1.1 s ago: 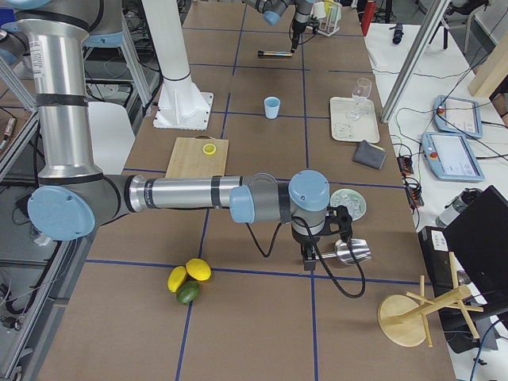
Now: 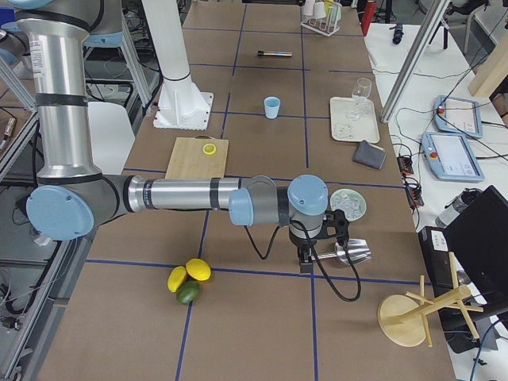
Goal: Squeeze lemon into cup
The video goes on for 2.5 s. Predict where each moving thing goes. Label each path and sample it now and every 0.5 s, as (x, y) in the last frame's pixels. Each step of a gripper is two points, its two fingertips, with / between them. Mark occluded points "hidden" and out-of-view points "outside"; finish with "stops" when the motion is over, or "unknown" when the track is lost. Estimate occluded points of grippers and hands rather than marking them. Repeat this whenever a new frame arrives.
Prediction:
robot's left gripper: outside/(299, 7) outside outside stops

